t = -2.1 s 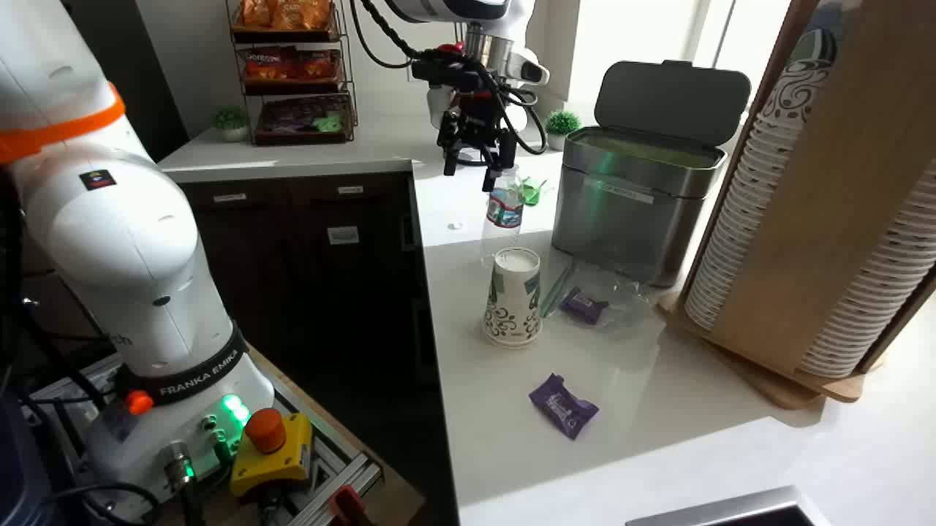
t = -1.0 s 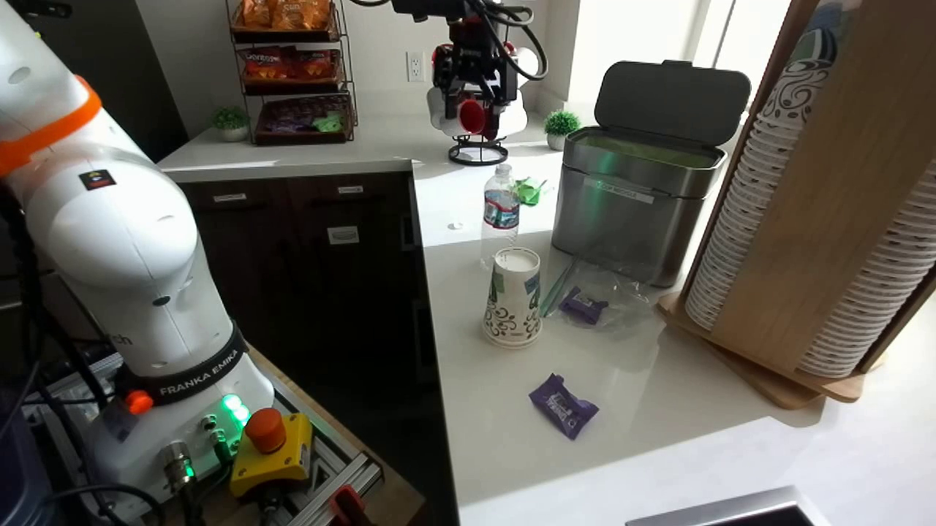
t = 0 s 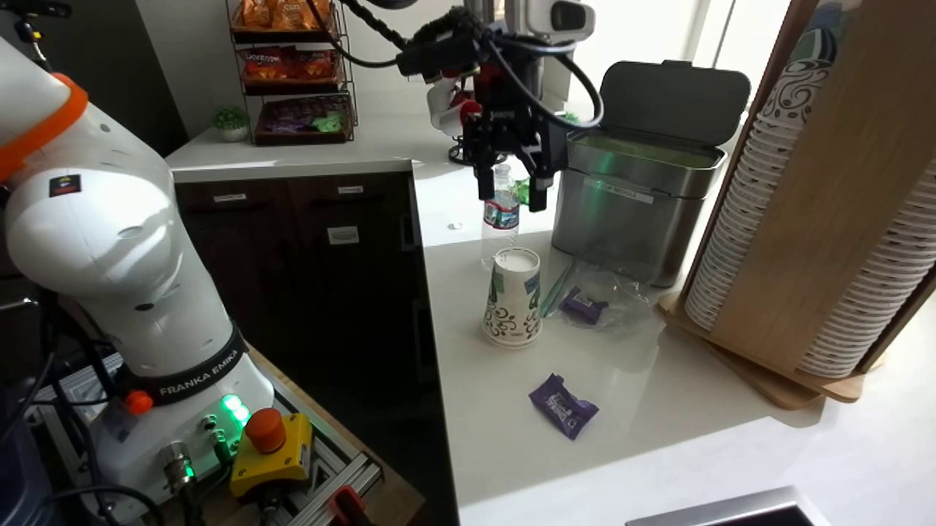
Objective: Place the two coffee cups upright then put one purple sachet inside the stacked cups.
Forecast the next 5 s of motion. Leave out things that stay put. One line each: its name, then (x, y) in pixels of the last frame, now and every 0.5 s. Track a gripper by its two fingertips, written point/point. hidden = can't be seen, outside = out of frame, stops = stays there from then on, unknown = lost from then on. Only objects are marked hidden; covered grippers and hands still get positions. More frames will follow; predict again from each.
stacked patterned paper cups: (513, 298) (513, 298) (515, 300) (517, 303) (526, 324) (530, 330) (533, 335) stops
gripper: (537, 209)/(489, 199) (551, 269)/(506, 249) (549, 307)/(505, 281) (550, 359)/(508, 322) (535, 394)/(502, 351) (531, 377)/(497, 339) (540, 339)/(523, 297) (558, 311)/(561, 272) (573, 297)/(579, 265) (567, 303)/(572, 275) (553, 308)/(556, 288)

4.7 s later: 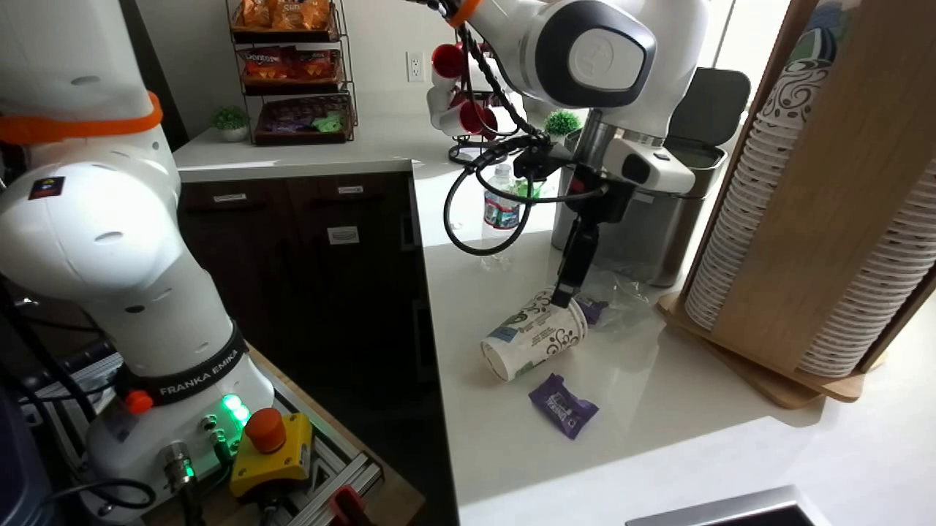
stacked patterned paper cups: (534, 336) (537, 335) (535, 320) (544, 290) (538, 294) (528, 290) (535, 284) (532, 291) (524, 286) (518, 278) (514, 271)
gripper: (560, 305)/(564, 278) (551, 303)/(552, 291) (555, 281)/(554, 278) (560, 256)/(558, 253) (549, 262)/(546, 259) (535, 268)/(534, 267) (544, 265)/(543, 263) (534, 274)/(533, 272) (526, 274)/(525, 272) (522, 269)/(522, 267) (517, 266)/(517, 264)

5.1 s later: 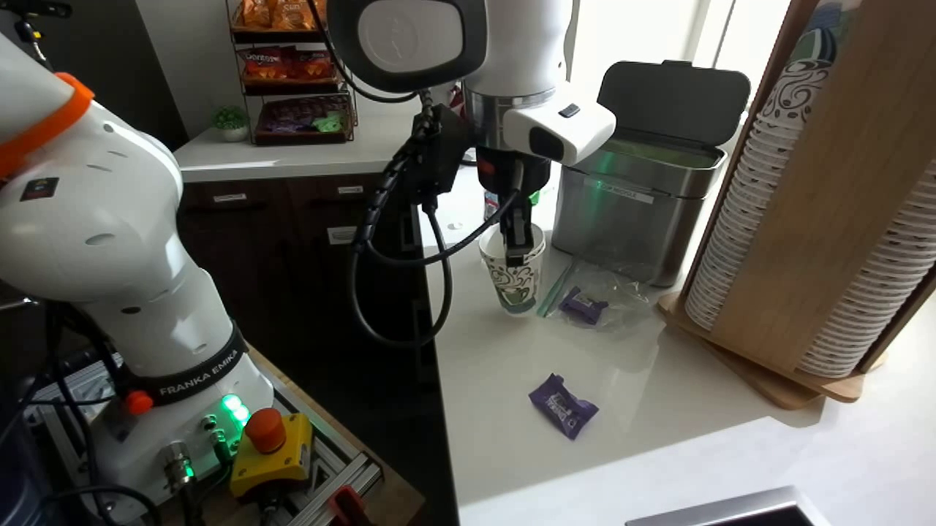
purple sachet: (563, 406) (563, 406) (563, 406) (563, 406) (563, 406) (563, 406) (563, 406) (563, 406) (563, 404) (565, 397) (576, 368)
gripper: (514, 265)/(514, 263) (504, 264)/(504, 262) (518, 279)/(514, 252) (511, 335)/(516, 284) (493, 387)/(522, 334) (535, 398)/(565, 346) (547, 408)/(573, 358) (550, 420)/(576, 368) (553, 411)/(568, 381) (564, 397)/(564, 396) (573, 367)/(573, 366)

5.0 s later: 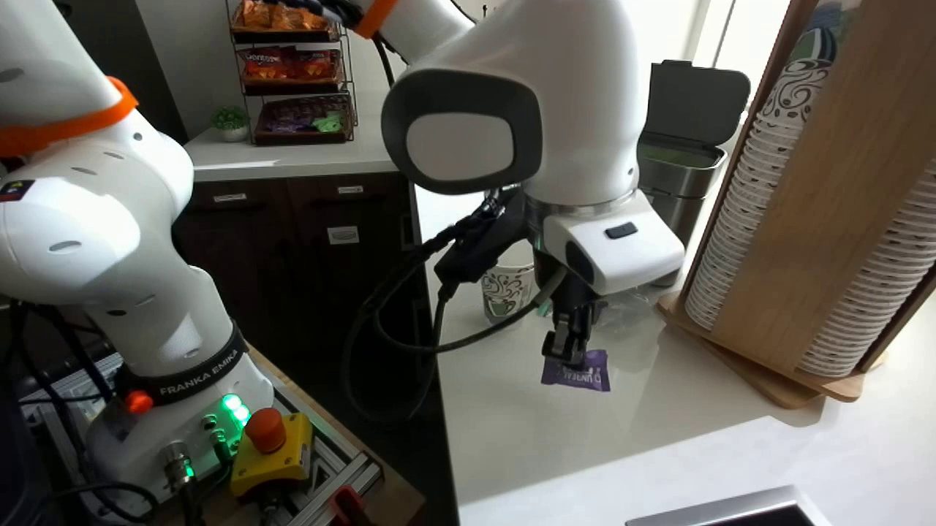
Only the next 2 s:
purple sachet: (576, 368) (558, 279) (531, 208) (516, 206) hidden
gripper: (573, 367)/(573, 366) (570, 272)/(570, 272) (530, 207)/(530, 207) (516, 211)/(514, 204) (537, 220)/(529, 192)

